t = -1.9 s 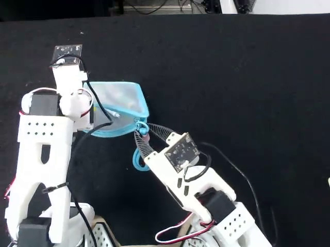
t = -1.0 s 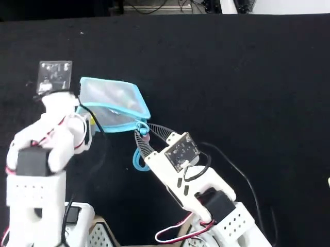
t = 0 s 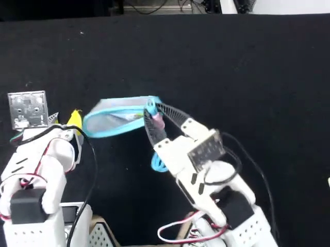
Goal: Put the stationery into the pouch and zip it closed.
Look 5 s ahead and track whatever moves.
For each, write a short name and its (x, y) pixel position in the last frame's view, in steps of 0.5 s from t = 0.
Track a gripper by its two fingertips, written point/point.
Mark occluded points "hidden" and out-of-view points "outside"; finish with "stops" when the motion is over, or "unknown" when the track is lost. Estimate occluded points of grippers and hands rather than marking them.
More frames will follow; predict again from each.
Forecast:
blue mesh zipper pouch: (121, 114) (118, 104) (114, 94) (113, 93) (110, 92) (104, 91) (102, 93) (103, 92) (103, 89) (105, 85) (107, 87)
left gripper: (58, 113)/(76, 110) (69, 112)/(85, 109) (79, 111)/(94, 109) (80, 110)/(95, 109) (81, 110)/(96, 109) (82, 117)/(97, 116) (89, 122)/(110, 124) (93, 121)/(119, 128) (84, 116)/(111, 119) (65, 110)/(93, 108) (64, 118)/(91, 113)
right gripper: (144, 108)/(156, 103) (136, 95)/(147, 90) (128, 82)/(139, 77) (121, 81)/(129, 74) (112, 80)/(118, 72) (99, 82)/(104, 74) (93, 80)/(98, 72) (94, 79)/(100, 70) (99, 75)/(104, 66) (107, 70)/(112, 62) (107, 70)/(112, 62)

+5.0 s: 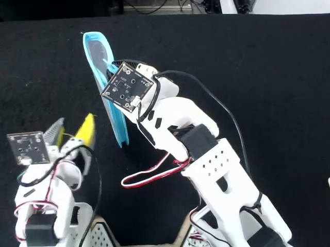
blue mesh zipper pouch: (107, 87) (107, 87) (105, 85) (103, 82) (100, 89) (123, 99) (130, 106) (132, 106) (131, 105) (136, 112) (136, 112)
left gripper: (64, 118)/(91, 113) (105, 111)/(129, 119) (98, 105)/(116, 110) (91, 100)/(103, 100) (88, 113)/(98, 114) (108, 118)/(118, 122) (121, 122)/(126, 128) (125, 122)/(129, 129) (126, 121)/(130, 129) (134, 129)/(138, 135) (134, 129)/(138, 135)
right gripper: (107, 70)/(112, 62) (107, 70)/(112, 62) (107, 73)/(112, 64) (107, 75)/(113, 66) (113, 98)/(119, 89) (140, 119)/(145, 109) (159, 131)/(166, 121) (160, 135)/(173, 123) (157, 138)/(176, 121) (157, 140)/(176, 126) (157, 140)/(168, 132)

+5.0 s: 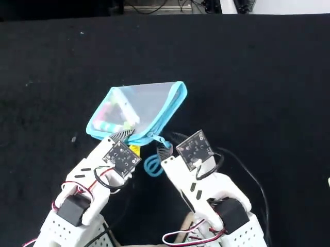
left gripper: (134, 129)/(138, 135) (136, 129)/(139, 135) (136, 129)/(139, 135) (137, 129)/(140, 135) (136, 129)/(140, 135) (136, 130)/(139, 136) (133, 131)/(142, 143) (131, 127)/(148, 141) (134, 119)/(152, 133) (139, 124)/(155, 141) (141, 121)/(156, 138)
right gripper: (157, 140)/(168, 132) (175, 122)/(184, 116) (179, 116)/(187, 109) (187, 109)/(194, 104) (173, 124)/(189, 114) (157, 136)/(182, 121) (155, 138)/(174, 126) (154, 135)/(168, 129) (154, 132)/(168, 128) (155, 136)/(168, 128) (156, 135)/(168, 128)

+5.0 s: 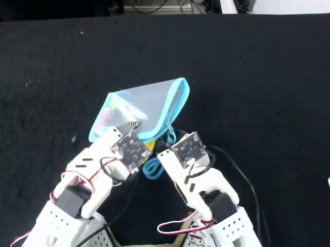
left gripper: (141, 121)/(156, 138) (144, 118)/(159, 135) (143, 122)/(148, 130) (141, 126)/(147, 133) stops
right gripper: (156, 135)/(168, 128) (158, 135)/(168, 128) (156, 128)/(165, 125) (164, 124)/(171, 119) (172, 120)/(182, 112) (164, 133)/(184, 118) (165, 131)/(182, 114) (167, 130)/(180, 120) (166, 133)/(183, 118) (164, 136)/(186, 116) (163, 135)/(187, 113)

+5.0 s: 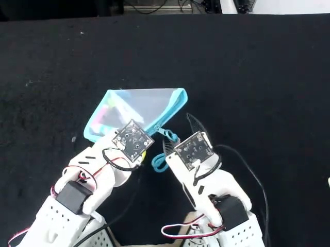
blue mesh zipper pouch: (134, 113) (134, 113) (134, 113) (135, 113) (135, 113) (135, 115) (134, 115) (134, 115) (131, 119) (130, 121) (129, 122)
left gripper: (141, 126)/(146, 133) (141, 126)/(146, 133) (141, 126)/(147, 133) (142, 126)/(148, 133) (142, 126)/(148, 134) (143, 127)/(149, 135) (143, 128)/(149, 135) (143, 128)/(149, 135) (138, 135)/(143, 141) (136, 138)/(140, 144) (135, 139)/(139, 145)
right gripper: (163, 135)/(187, 113) (164, 132)/(173, 125) (176, 118)/(184, 111) (184, 111)/(192, 107) (185, 111)/(193, 107) (187, 111)/(195, 107) (193, 109)/(202, 105) (196, 107)/(204, 104) (203, 104)/(210, 100) stops

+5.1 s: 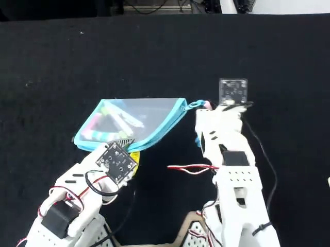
blue mesh zipper pouch: (129, 122) (117, 107) (120, 115) (117, 114) (108, 96) (96, 81) (96, 61) (95, 41) (95, 48) (95, 72) (111, 88)
left gripper: (135, 139)/(139, 145) (117, 123)/(123, 130) (123, 134)/(128, 141) (118, 132)/(123, 138) (105, 109)/(113, 113) (91, 98)/(100, 99) (91, 77)/(100, 78) (91, 56)/(100, 58) (98, 54)/(107, 57) (110, 66)/(118, 71) (136, 80)/(148, 86)
right gripper: (202, 105)/(210, 101) (175, 116)/(188, 107) (176, 111)/(202, 100) (170, 113)/(193, 102) (170, 118)/(186, 110) (170, 120)/(176, 117) (170, 120)/(176, 117) (170, 121)/(175, 118) (170, 123)/(176, 121) (171, 128)/(176, 125) (178, 127)/(184, 124)

